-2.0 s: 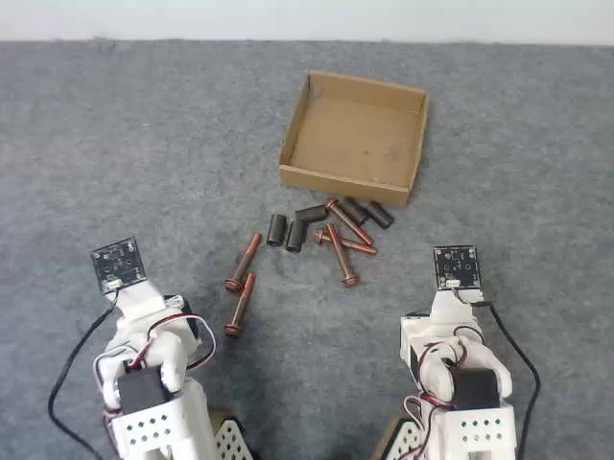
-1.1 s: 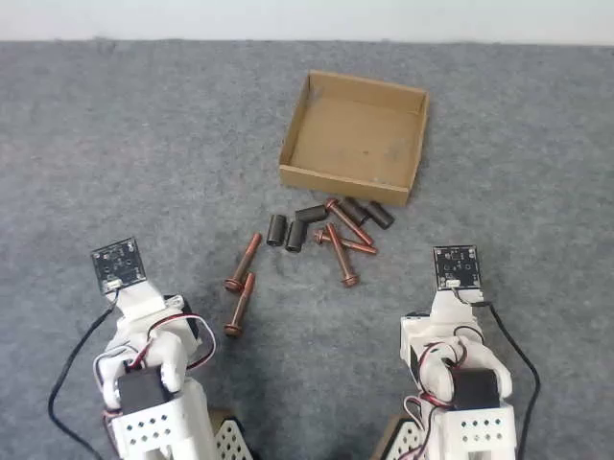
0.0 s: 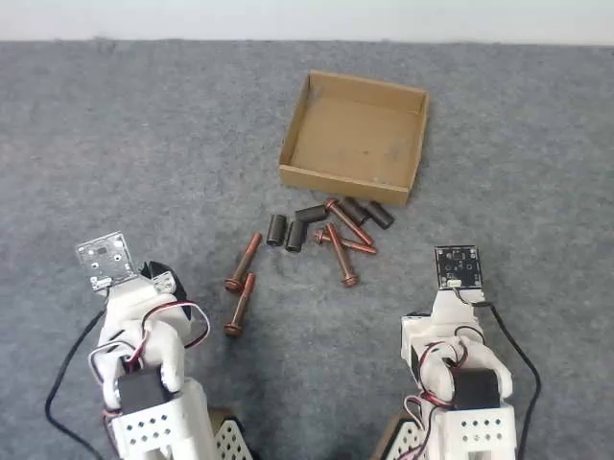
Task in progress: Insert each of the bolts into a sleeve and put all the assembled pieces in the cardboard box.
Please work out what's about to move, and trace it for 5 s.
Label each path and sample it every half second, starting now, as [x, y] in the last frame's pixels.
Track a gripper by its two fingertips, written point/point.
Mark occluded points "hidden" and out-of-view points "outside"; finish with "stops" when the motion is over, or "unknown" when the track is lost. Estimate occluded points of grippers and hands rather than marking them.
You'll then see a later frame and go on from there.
left gripper: [146, 264]/[152, 262] [150, 273]/[155, 271] [158, 258]/[164, 256] [158, 222]/[165, 220] [186, 233]/[192, 231] [186, 229]/[192, 227] [187, 232]/[193, 230] [184, 232]/[193, 230] [178, 232]/[196, 226] [172, 233]/[202, 219] [170, 233]/[204, 217]
right gripper: [413, 315]/[420, 315] [413, 315]/[420, 315] [413, 305]/[420, 305] [413, 305]/[420, 305] [413, 284]/[421, 284] [398, 243]/[406, 241] [386, 247]/[394, 243] [375, 238]/[388, 229] [369, 226]/[390, 211] [369, 221]/[391, 206] [370, 219]/[389, 206]

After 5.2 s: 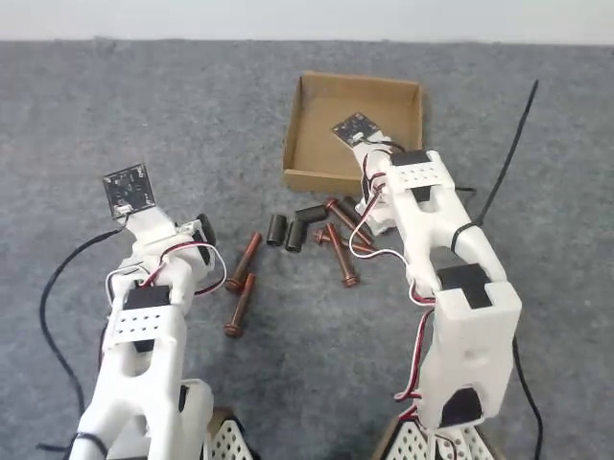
copper bolt: [244, 263] [244, 263] [244, 263] hidden hidden hidden hidden [227, 251] [221, 241] [220, 233] [220, 233]
left gripper: [170, 233]/[204, 217] [170, 233]/[204, 217] [188, 255]/[225, 250] [203, 257]/[240, 258] [218, 260]/[255, 266] [224, 260]/[260, 268] [216, 256]/[249, 261] [208, 249]/[235, 251] [198, 240]/[222, 238] [194, 227]/[218, 222] [193, 223]/[217, 218]
right gripper: [371, 219]/[388, 208] [399, 259]/[417, 250] [413, 287]/[431, 280] stops

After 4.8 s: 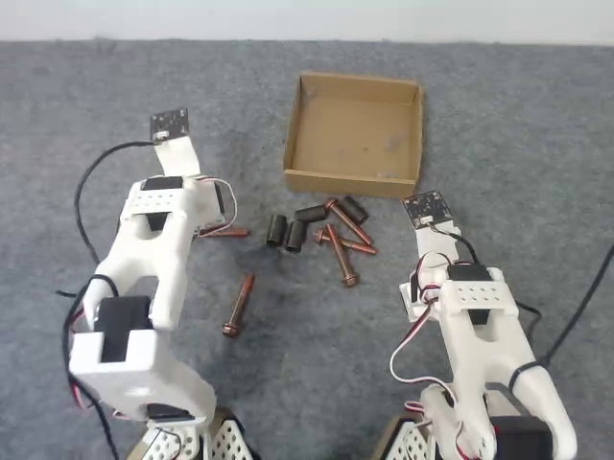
copper bolt: [220, 233] [220, 233] [221, 231] [213, 208] [214, 208] [215, 207] [215, 206] [219, 213] [231, 227] [236, 230] [238, 229]
left gripper: [194, 212]/[218, 207] [193, 241]/[217, 236] [191, 225]/[214, 219] [192, 196]/[216, 191] [193, 201]/[217, 191] [194, 205]/[219, 191] [201, 203]/[216, 193] [209, 205]/[223, 199] [223, 215]/[236, 212] [227, 216]/[241, 214] [229, 214]/[243, 212]

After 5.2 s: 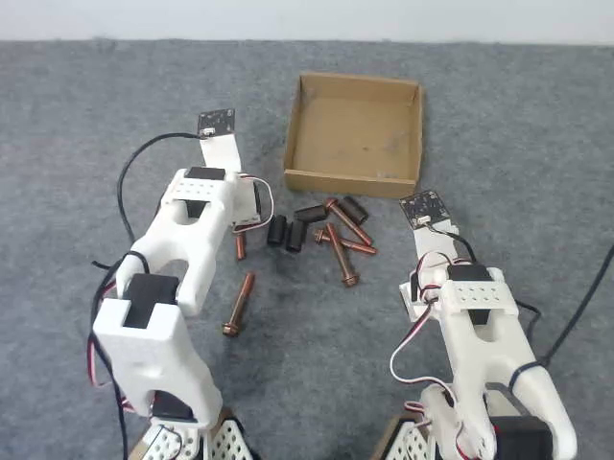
copper bolt: [239, 229] [234, 236] [234, 235] [234, 235] [234, 234] [234, 232] [234, 232] [234, 232] [234, 232] [235, 230] [234, 190]
black sleeve: hidden hidden hidden [404, 153] [373, 157] [351, 182] [354, 196] [361, 185] [362, 199] [359, 228] [356, 230]
left gripper: [230, 213]/[244, 211] [225, 219]/[239, 218] [225, 218]/[239, 217] [225, 218]/[239, 217] [225, 217]/[239, 215] [225, 216]/[239, 214] [225, 216]/[239, 214] [225, 216]/[239, 214] [225, 216]/[239, 214] [226, 213]/[239, 212] [226, 176]/[241, 173]
right gripper: [410, 287]/[428, 281] [410, 281]/[428, 274] [406, 201]/[427, 195] [392, 151]/[414, 145] [361, 156]/[383, 150] [340, 181]/[362, 176] [342, 195]/[365, 190] [350, 183]/[372, 179] [351, 198]/[373, 193] [348, 228]/[370, 220] [345, 230]/[367, 222]

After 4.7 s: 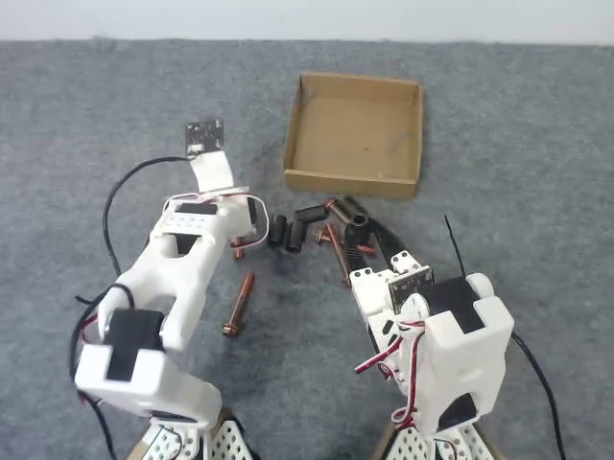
copper bolt: [235, 227] [235, 163] [244, 165] [252, 170] [258, 183] [264, 187] [267, 187] [276, 193] [280, 195] stops
black sleeve: [359, 228] [351, 231] [313, 234] [285, 237] [284, 238] [284, 238] [284, 238] [295, 234] [299, 237] [295, 248] [295, 250]
left gripper: [226, 211]/[240, 209] [227, 150]/[242, 147] [235, 154]/[251, 153] [243, 161]/[258, 161] [248, 175]/[263, 175] [254, 180]/[270, 181] [257, 180]/[274, 182] [266, 186]/[283, 188] [271, 189]/[287, 192] stops
right gripper: [348, 228]/[370, 220] [340, 232]/[362, 223] [303, 238]/[323, 226] [275, 242]/[293, 227] [275, 242]/[293, 228] [274, 242]/[293, 228] [274, 242]/[293, 228] [285, 239]/[304, 226] [290, 242]/[309, 229] [286, 253]/[305, 240] [285, 255]/[304, 241]

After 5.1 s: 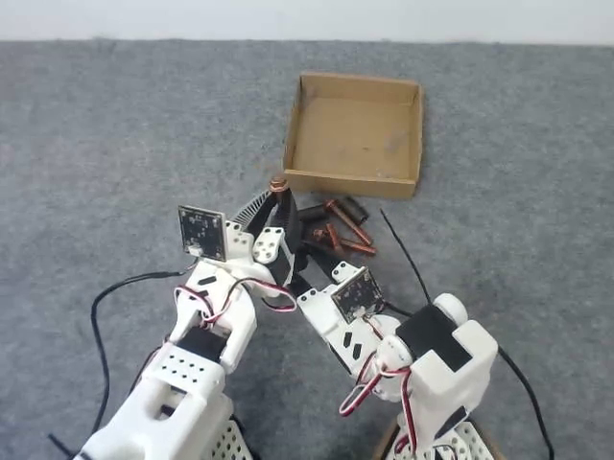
copper bolt: [279, 197] [271, 191] [268, 190] [240, 187] [198, 206] [211, 243] [212, 259] [216, 263] [226, 262] [230, 257] [235, 258]
black sleeve: [295, 250] [290, 246] [288, 240] [300, 231] [297, 225] [328, 248] [362, 276] [390, 277] [410, 275] hidden hidden
left gripper: [270, 191]/[286, 194] [261, 184]/[277, 187] [259, 183]/[275, 186] [230, 180]/[246, 181] [186, 199]/[201, 196] [203, 229]/[219, 227] [203, 243]/[218, 241] [208, 246]/[223, 246] [219, 246]/[233, 246] [220, 239]/[240, 240] [219, 238]/[248, 239]
right gripper: [285, 255]/[304, 241] [280, 251]/[299, 238] [279, 245]/[298, 231] [290, 236]/[310, 222] [289, 231]/[307, 217] [318, 252]/[338, 241] [352, 280]/[372, 271] [381, 279]/[401, 275] [402, 274]/[423, 273] [406, 270]/[426, 268] [407, 266]/[427, 264]

